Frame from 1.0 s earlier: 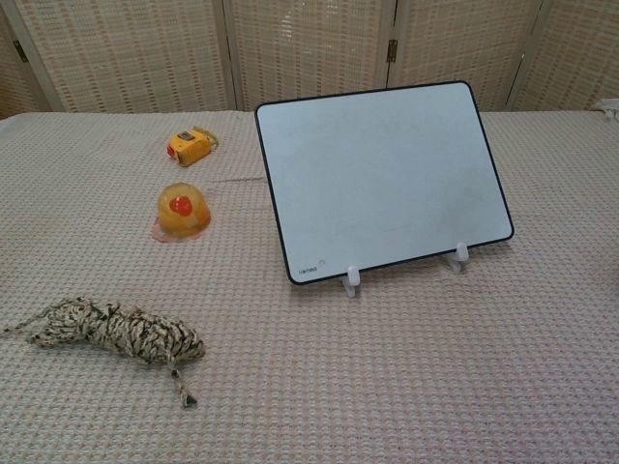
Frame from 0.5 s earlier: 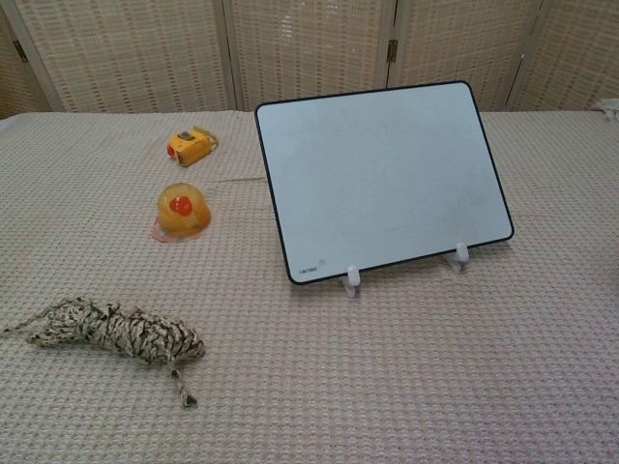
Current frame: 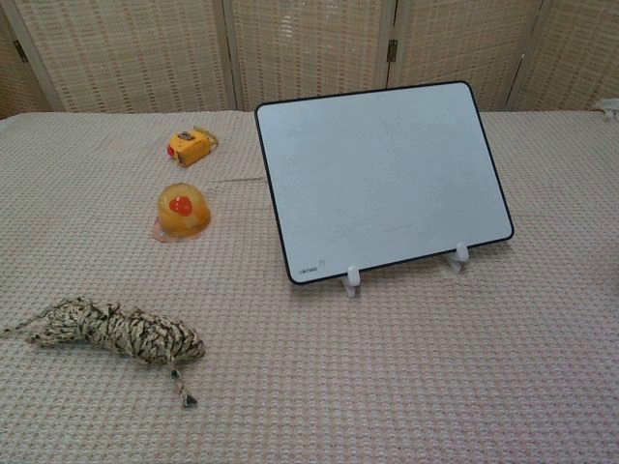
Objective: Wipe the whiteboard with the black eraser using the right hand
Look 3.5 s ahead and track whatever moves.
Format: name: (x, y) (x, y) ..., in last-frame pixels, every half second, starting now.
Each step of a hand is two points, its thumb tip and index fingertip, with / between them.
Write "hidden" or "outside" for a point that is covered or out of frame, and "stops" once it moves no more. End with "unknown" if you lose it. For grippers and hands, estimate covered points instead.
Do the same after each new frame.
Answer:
black eraser with blue base: hidden hidden hidden hidden (574, 205) (453, 155) (427, 152) (427, 154)
right robot hand: outside outside outside outside (595, 225)/(560, 180) (468, 177)/(447, 130) (438, 175)/(415, 121) (456, 188)/(425, 93)

